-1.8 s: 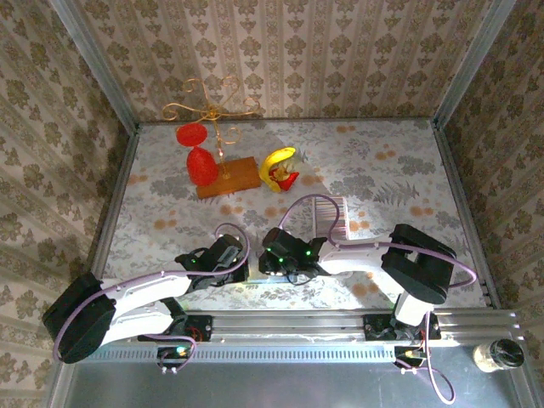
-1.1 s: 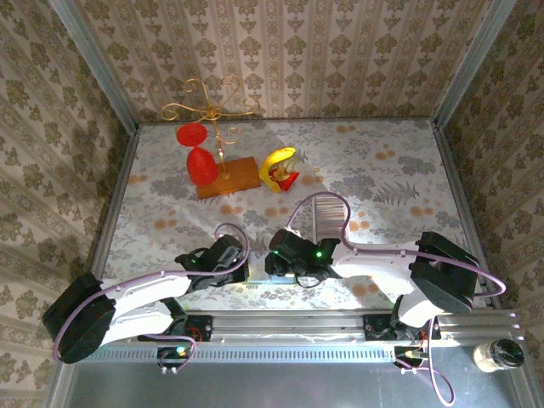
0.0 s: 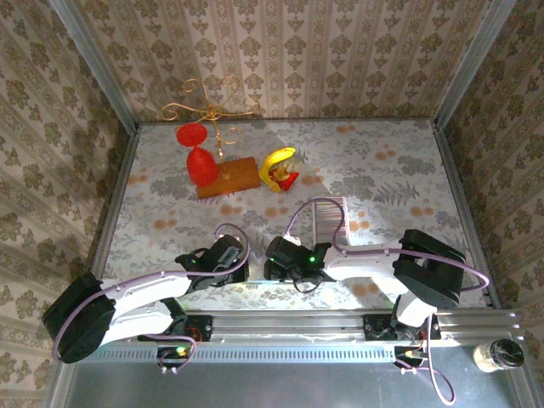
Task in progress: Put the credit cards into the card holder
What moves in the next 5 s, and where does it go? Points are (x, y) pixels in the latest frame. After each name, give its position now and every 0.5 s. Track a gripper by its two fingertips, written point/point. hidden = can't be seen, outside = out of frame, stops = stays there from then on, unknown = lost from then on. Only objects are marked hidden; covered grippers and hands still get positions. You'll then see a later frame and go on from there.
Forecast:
robot's left gripper: (247, 270)/(247, 270) (246, 270)/(247, 270) (246, 270)/(246, 270) (243, 270)/(243, 270) (235, 267)/(235, 267) (232, 267)/(232, 267) (232, 268)/(232, 268) (231, 268)/(234, 268) (232, 264)/(239, 262) stops
robot's right gripper: (271, 272)/(286, 273) (260, 268)/(273, 271) (251, 263)/(263, 267) (250, 262)/(261, 266) (250, 262)/(260, 266) (250, 263)/(260, 267) (250, 263)/(260, 267) (264, 254)/(276, 252) (304, 265)/(309, 236) (338, 265)/(331, 241) (331, 260)/(322, 233)

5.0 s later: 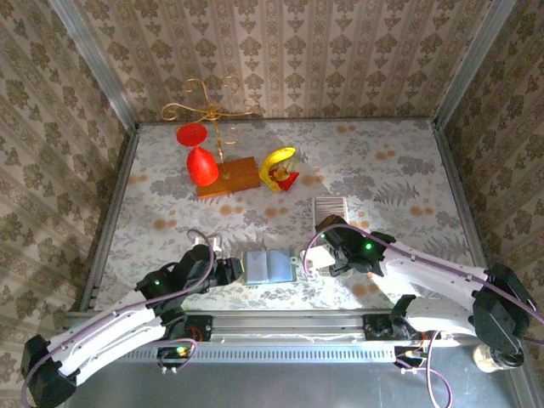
robot's right gripper: (331, 260)/(321, 232) (330, 263)/(320, 235) (330, 261)/(323, 243) (330, 259)/(327, 251) (329, 256)/(327, 251) (332, 265)/(331, 264) (335, 270)/(334, 264) (334, 276)/(331, 266) (335, 277)/(332, 268) (334, 273)/(333, 269) (333, 268)/(333, 268)

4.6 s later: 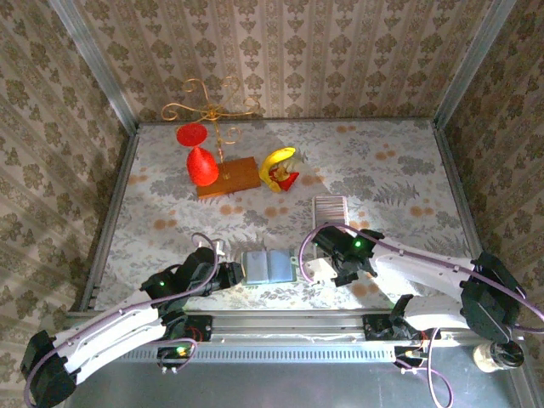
pale credit card: hidden hidden hidden (283, 261) (276, 262) (270, 264) (266, 264) (266, 264) stops
robot's right gripper: (334, 273)/(333, 269) (333, 267)/(333, 267) (329, 248)/(329, 247) (283, 261)/(283, 261) (275, 261)/(275, 261) (275, 260)/(275, 260) (275, 261)/(275, 261) (273, 262)/(273, 262) (272, 263)/(272, 263) (271, 264)/(271, 264) (269, 267)/(273, 268)

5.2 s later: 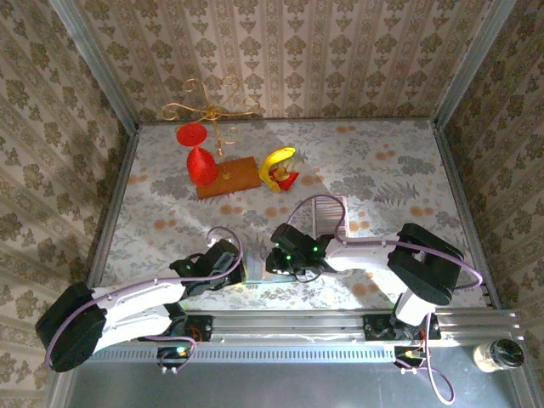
robot's right gripper: (270, 268)/(276, 269) (266, 268)/(272, 269) (268, 264)/(273, 264) (265, 268)/(270, 268) (264, 266)/(269, 266) (272, 285)/(273, 285) (267, 288)/(268, 288) (253, 282)/(254, 282) (267, 271)/(268, 271) (274, 272)/(274, 272) (271, 273)/(271, 273)

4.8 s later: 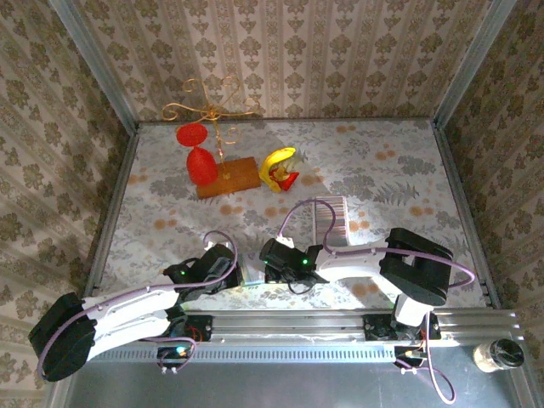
robot's left gripper: (239, 273)/(240, 273) (239, 273)/(240, 273) (239, 273)/(241, 273) (233, 274)/(239, 273) (231, 265)/(235, 264) (236, 267)/(238, 266) stops
robot's right gripper: (272, 273)/(272, 273) (265, 276)/(265, 276) (270, 266)/(273, 266) (275, 263)/(279, 263) (265, 260)/(265, 260) (265, 266)/(265, 266) (263, 265)/(267, 265) (277, 276)/(288, 275) (270, 274)/(283, 274) (260, 271)/(273, 272) (251, 269)/(263, 271)

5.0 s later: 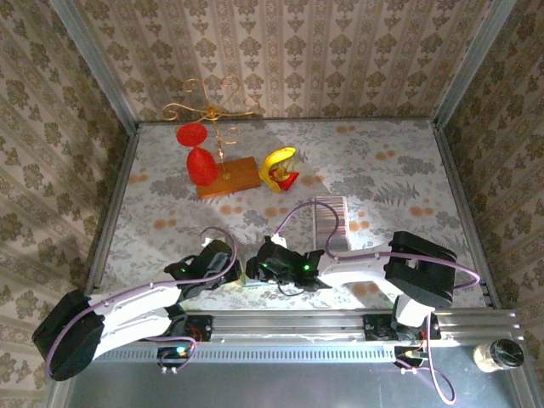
robot's left gripper: (238, 267)/(239, 266) (224, 270)/(231, 268) (203, 269)/(212, 266) (198, 268)/(207, 264) (201, 267)/(213, 262) (222, 262)/(238, 259) (234, 262)/(250, 261) (236, 261)/(251, 260) (237, 261)/(250, 260) stops
robot's right gripper: (251, 269)/(262, 271) (248, 269)/(259, 271) (239, 268)/(250, 271) (224, 260)/(235, 262) (229, 248)/(245, 245) (297, 264)/(304, 230) (341, 264)/(334, 235) (331, 260)/(324, 232) (330, 262)/(322, 237) (330, 259)/(325, 242) (330, 255)/(327, 245)

